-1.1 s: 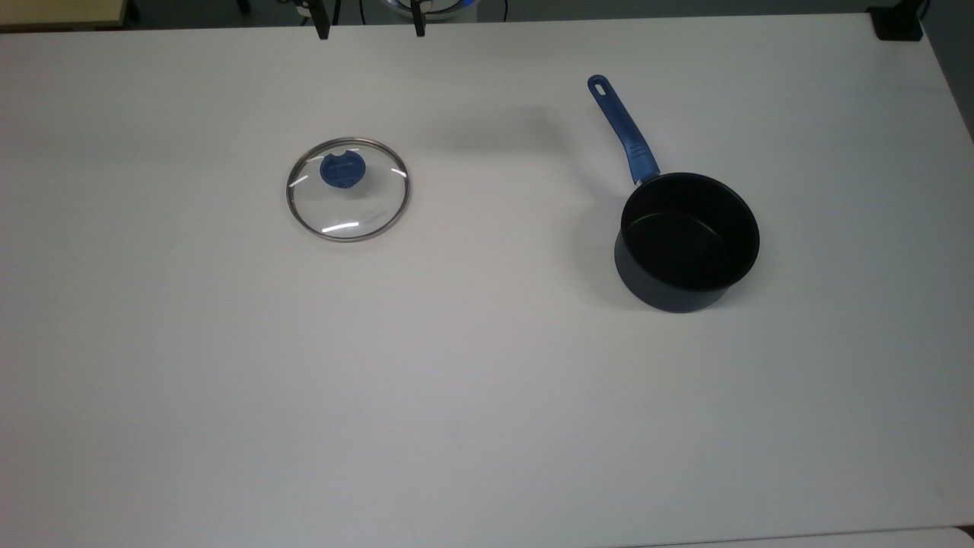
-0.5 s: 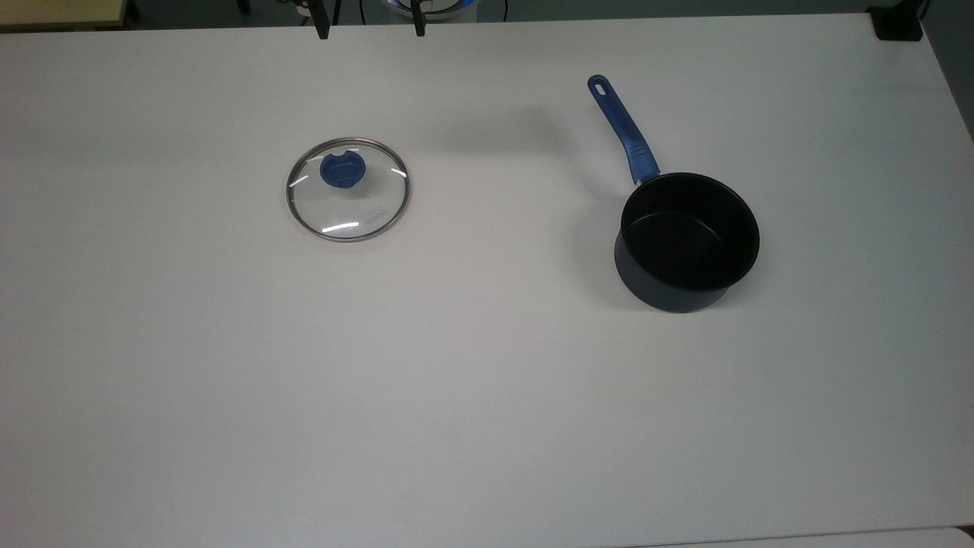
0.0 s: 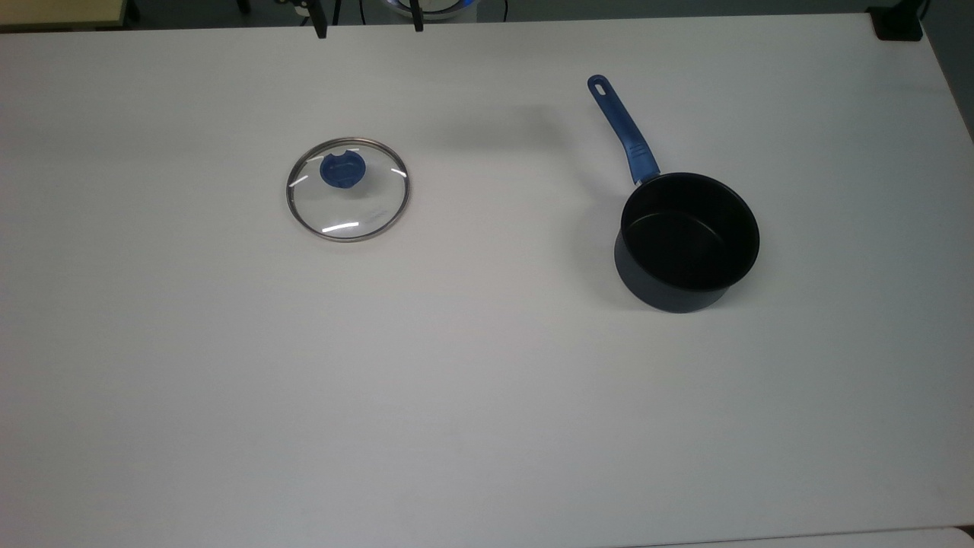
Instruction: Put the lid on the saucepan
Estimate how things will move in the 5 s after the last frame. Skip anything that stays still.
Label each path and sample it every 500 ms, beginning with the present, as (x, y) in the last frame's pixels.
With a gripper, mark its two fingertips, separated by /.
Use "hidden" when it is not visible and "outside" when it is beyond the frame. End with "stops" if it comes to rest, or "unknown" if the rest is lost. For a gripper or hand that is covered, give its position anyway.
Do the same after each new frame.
glass lid with blue knob: (348, 189) (348, 189) (348, 189) (348, 189) (349, 189) (359, 189) (437, 180) (627, 189) (700, 210) (701, 222) (696, 228)
robot gripper: (321, 37)/(419, 30) (272, 50)/(367, 38) (276, 114)/(359, 104) (292, 156)/(366, 148) (307, 179)/(374, 173) (330, 181)/(380, 177) (406, 168)/(462, 163) (601, 172)/(660, 168) (678, 191)/(736, 188) (681, 204)/(736, 201) (668, 210)/(737, 205)

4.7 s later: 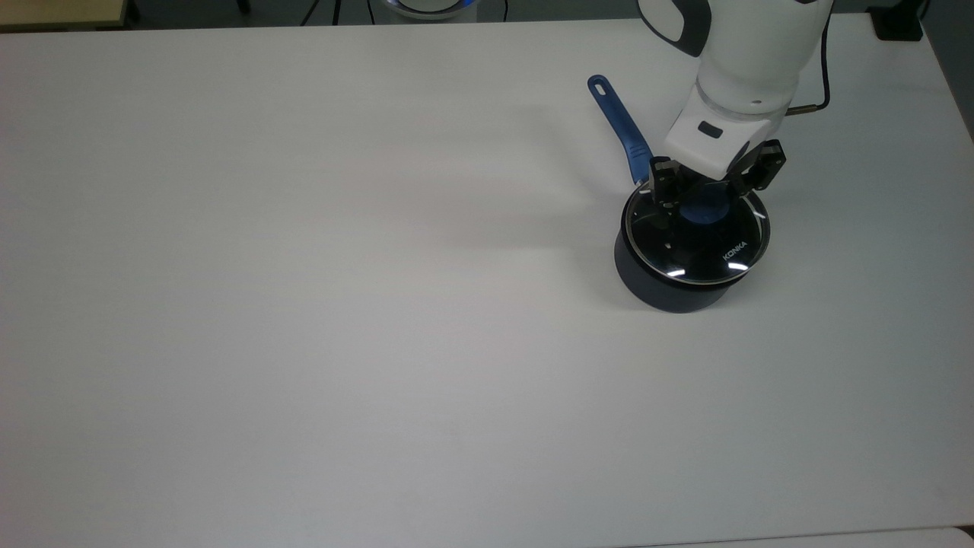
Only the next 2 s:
robot gripper: (677, 210)/(730, 207) (658, 209)/(741, 203) (532, 145)/(621, 151) (372, 68)/(466, 85) (265, 18)/(361, 41)

